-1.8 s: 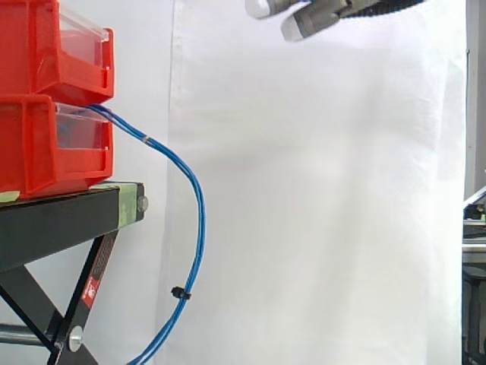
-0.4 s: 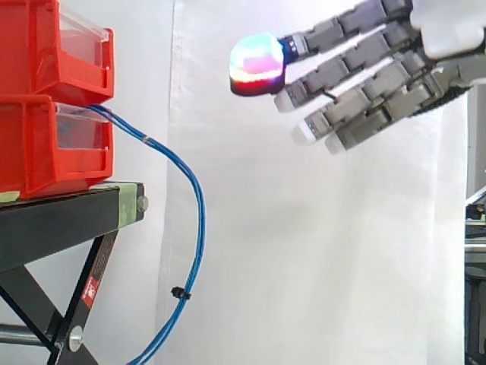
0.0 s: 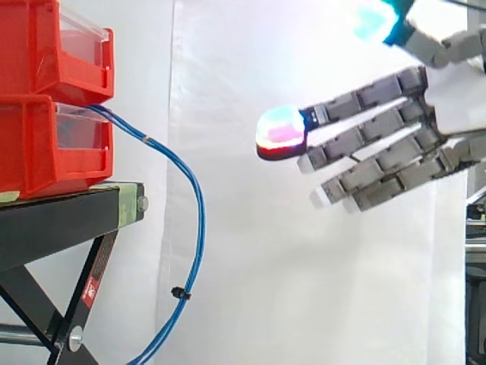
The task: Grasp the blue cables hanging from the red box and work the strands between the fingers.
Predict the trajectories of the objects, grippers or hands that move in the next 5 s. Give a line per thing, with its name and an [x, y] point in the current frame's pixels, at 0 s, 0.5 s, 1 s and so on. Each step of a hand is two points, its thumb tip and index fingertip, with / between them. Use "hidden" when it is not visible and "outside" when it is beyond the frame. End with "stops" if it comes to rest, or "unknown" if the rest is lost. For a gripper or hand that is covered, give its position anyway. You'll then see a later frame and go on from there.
five-fingered robot hand: [354, 4]/[257, 135] [295, 87]/[217, 189] [250, 93]/[181, 187] [214, 97]/[153, 186] [210, 96]/[153, 186] [201, 106]/[145, 196] [184, 102]/[133, 193] [181, 107]/[140, 195] [188, 108]/[158, 192] [191, 109]/[168, 190] [187, 126]/[167, 202]

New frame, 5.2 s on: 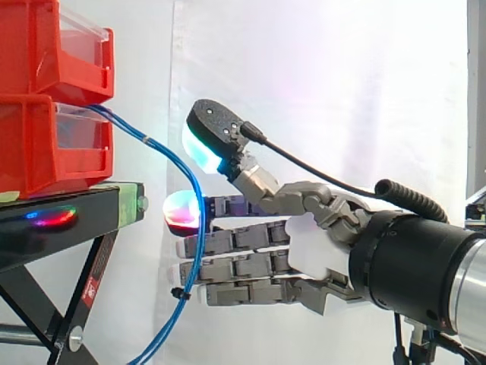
blue cable bundle: [200, 227] [200, 227] [200, 227] [200, 227] [209, 226] [219, 224] [232, 222] [236, 217] [230, 215] stops
five-fingered robot hand: [184, 136]/[165, 210] [182, 133]/[166, 211] [165, 137]/[158, 215] [155, 143]/[150, 219] [144, 139]/[143, 217] [136, 132]/[133, 217] [131, 120]/[119, 218] [119, 97]/[102, 205] [106, 96]/[91, 202] [103, 90]/[85, 197] [111, 101]/[90, 210]

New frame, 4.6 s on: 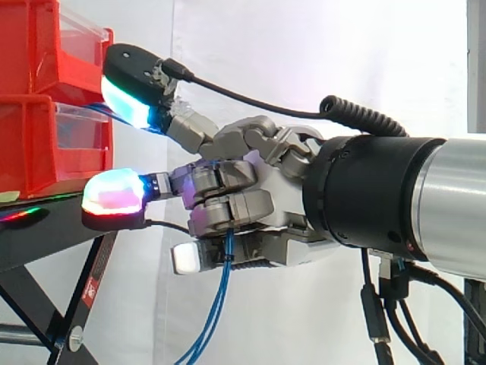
five-fingered robot hand: [103, 89]/[84, 195] [113, 104]/[92, 213] [123, 120]/[100, 231] [132, 135]/[108, 249] [136, 138]/[113, 252] stops

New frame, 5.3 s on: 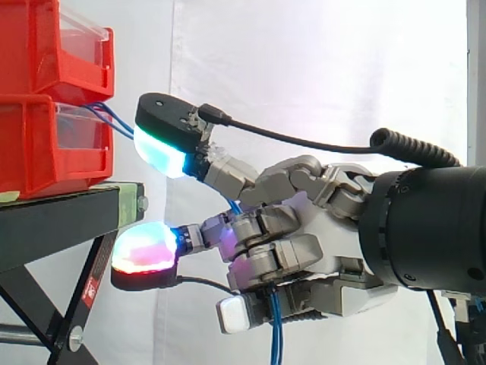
blue cable bundle: [237, 209] [236, 208] [242, 203] [244, 198] [246, 197] [259, 191] [266, 189] [274, 190] [288, 188] [293, 180] [295, 173]
five-fingered robot hand: [136, 139]/[114, 251] [136, 139]/[114, 250] [116, 93]/[99, 206] [108, 48]/[95, 158] [106, 38]/[94, 137] [104, 37]/[96, 121] [115, 50]/[109, 116] [128, 64]/[124, 117] [145, 73]/[143, 118] [149, 71]/[147, 108] [147, 70]/[145, 101]

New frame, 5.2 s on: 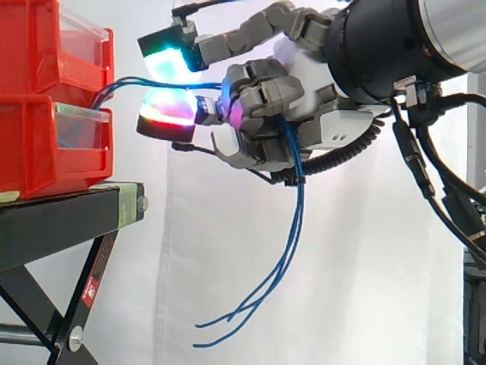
blue cable bundle: [298, 172] [300, 170] [305, 171] [308, 169] stops
five-fingered robot hand: [148, 71]/[144, 100] [149, 66]/[145, 96] [158, 70]/[149, 99] [159, 67]/[154, 96] [157, 64]/[156, 93] [161, 75]/[151, 103] [163, 80]/[146, 116] [155, 65]/[148, 112] [148, 69]/[149, 103] [147, 76]/[151, 100] [152, 84]/[152, 107]

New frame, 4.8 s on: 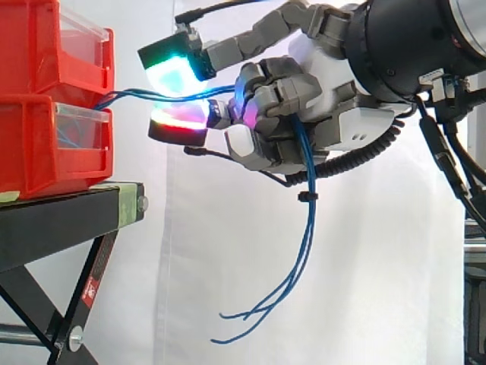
blue cable bundle: [310, 170] [313, 169] [312, 169] [300, 168] [291, 165] [288, 165] [280, 165] [282, 167] [282, 167] [284, 167] [288, 169]
five-fingered robot hand: [151, 82]/[153, 105] [154, 86]/[152, 109] [149, 83]/[145, 106] [134, 71]/[128, 98] [124, 64]/[117, 94] [124, 53]/[109, 92] [120, 19]/[105, 85] [105, 21]/[111, 64] [109, 14]/[110, 64] [110, 33]/[109, 71] [115, 49]/[112, 84]

